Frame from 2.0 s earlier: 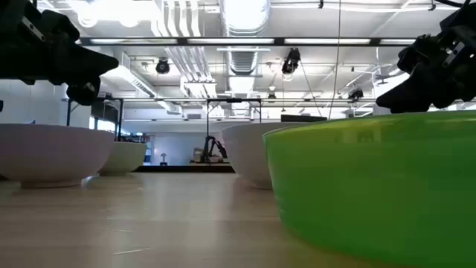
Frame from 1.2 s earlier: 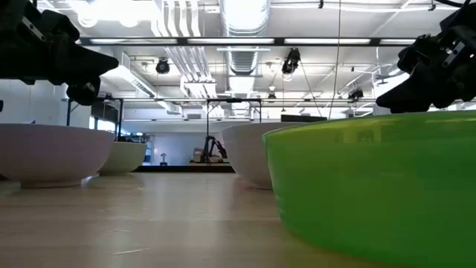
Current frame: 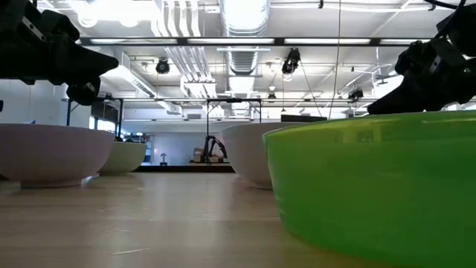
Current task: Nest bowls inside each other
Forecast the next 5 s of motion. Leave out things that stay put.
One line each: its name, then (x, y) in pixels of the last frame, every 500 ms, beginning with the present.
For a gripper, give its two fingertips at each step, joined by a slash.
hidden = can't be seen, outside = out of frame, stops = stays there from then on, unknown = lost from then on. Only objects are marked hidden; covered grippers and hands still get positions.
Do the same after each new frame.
robot's left gripper: (117, 74)/(117, 74) (117, 74)/(117, 74) (117, 74)/(117, 74) (119, 33)/(119, 33) outside outside outside (64, 38)/(64, 38) (66, 23)/(66, 23) (90, 19)/(90, 19) (110, 18)/(110, 18)
robot's right gripper: (367, 112)/(367, 112) (364, 29)/(364, 29) (354, 49)/(354, 49) (358, 31)/(358, 31) outside outside outside (320, 28)/(320, 28) (322, 66)/(322, 66) (315, 65)/(315, 65) (322, 75)/(327, 80)

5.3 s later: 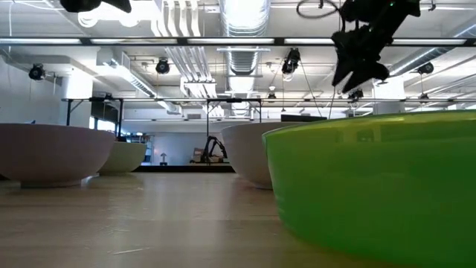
blue bowl: hidden hidden hidden hidden (351, 108) (345, 33) (292, 0) (252, 7) (261, 58) (268, 93) (274, 110)
robot's left gripper: (132, 12)/(132, 12) (143, 25)/(143, 25) (141, 30)/(141, 30) (141, 30)/(141, 30) outside (151, 10)/(151, 10) (108, 31)/(108, 31) (101, 47)/(101, 47) (105, 69)/(105, 69) (101, 61)/(101, 61) (98, 50)/(98, 50)
robot's right gripper: (333, 87)/(341, 93) (333, 110)/(343, 116) (334, 138)/(342, 141) (341, 155)/(344, 156) (346, 99)/(346, 99) outside outside outside (251, 35)/(251, 35) (268, 85)/(268, 85) (276, 101)/(276, 101)

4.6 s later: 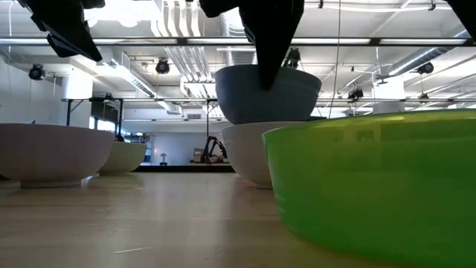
blue bowl: (269, 98) (275, 113) (270, 118) (265, 123) (260, 127) (260, 135) stops
off-white bowl: (273, 154) (273, 154) (268, 154) (264, 153) (260, 153) stops
robot's left gripper: (100, 57)/(100, 57) (98, 50)/(98, 50) (96, 50)/(96, 50) (92, 54)/(92, 54) (93, 59)/(93, 59) (94, 60)/(94, 60) (93, 54)/(93, 54) (122, 48)/(122, 48) (148, 75)/(148, 75) (134, 105)/(134, 105) (129, 124)/(135, 123)
robot's right gripper: (268, 89)/(268, 89) (276, 105)/(276, 105) (265, 108)/(265, 108) (265, 77)/(266, 85) (241, 76)/(241, 76) (247, 88)/(247, 88) outside (315, 14)/(315, 14) (313, 6)/(313, 6) (338, 18)/(338, 18) (335, 26)/(335, 26)

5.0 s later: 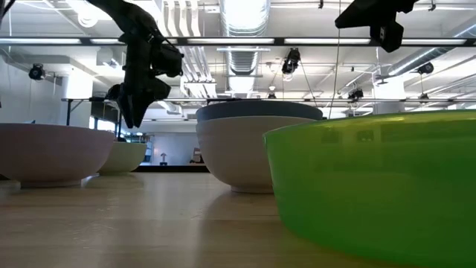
pale green bowl: (114, 158) (114, 158) (105, 154) (187, 85) (221, 19) (256, 43) (268, 85) (263, 107) (261, 113) stops
robot's left gripper: (129, 124)/(135, 123) (118, 144)/(126, 145) (114, 148)/(115, 148) (191, 55)/(191, 55) (190, 10)/(190, 9) (216, 58)/(216, 58) (213, 99)/(213, 99) (201, 108)/(201, 108) (212, 99)/(193, 102) (207, 68)/(196, 68) (198, 79)/(196, 79)
robot's right gripper: (335, 26)/(335, 26) (334, 26)/(334, 26) (332, 20)/(332, 20) (331, 19)/(331, 19) (330, 18)/(330, 18) (330, 16)/(330, 16) (339, 27)/(339, 27) (345, 28)/(345, 28) (348, 20)/(348, 20) (349, 17)/(349, 17) (350, 14)/(350, 14)

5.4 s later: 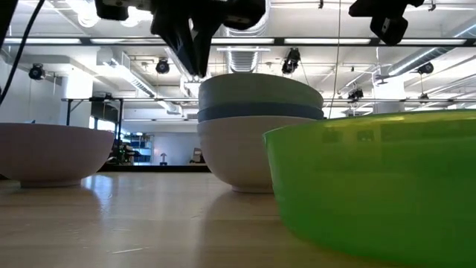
robot's left gripper: (200, 77)/(198, 78) (196, 87)/(194, 87) (201, 92)/(199, 92) (212, 67)/(211, 67) (226, 8)/(226, 7) outside outside outside (137, 27)/(137, 26) (140, 48)/(140, 46) (152, 53)/(152, 52)
robot's right gripper: (350, 14)/(350, 14) (349, 14)/(349, 14) (349, 14)/(349, 14) (348, 13)/(348, 14) outside (268, 4)/(268, 4) (284, 96)/(285, 100) (270, 118)/(270, 121) (271, 151)/(270, 152) (281, 140)/(281, 140) (285, 61)/(285, 61)

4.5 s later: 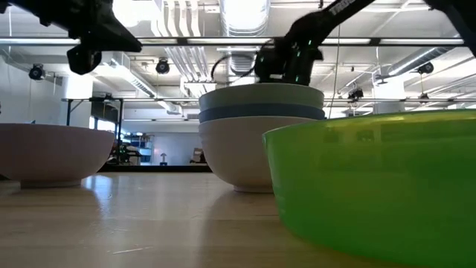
coral pink bowl: hidden hidden (272, 7) (257, 12) (247, 20) (250, 35) (257, 53) (265, 71) (262, 70) (262, 74) (270, 93)
robot's left gripper: (140, 48)/(140, 46) (152, 53)/(152, 52) (152, 51)/(152, 50) (140, 53)/(140, 51) (125, 45)/(124, 44) (121, 43)/(120, 41) (116, 39)/(116, 38) (114, 37)/(113, 36) (116, 44)/(115, 42) stops
robot's right gripper: (281, 140)/(281, 140) (285, 61)/(285, 61) outside outside outside (275, 41)/(275, 41) (279, 82)/(279, 82) (268, 32)/(264, 39) (277, 30)/(273, 37) (278, 47)/(278, 47) (287, 71)/(287, 72)

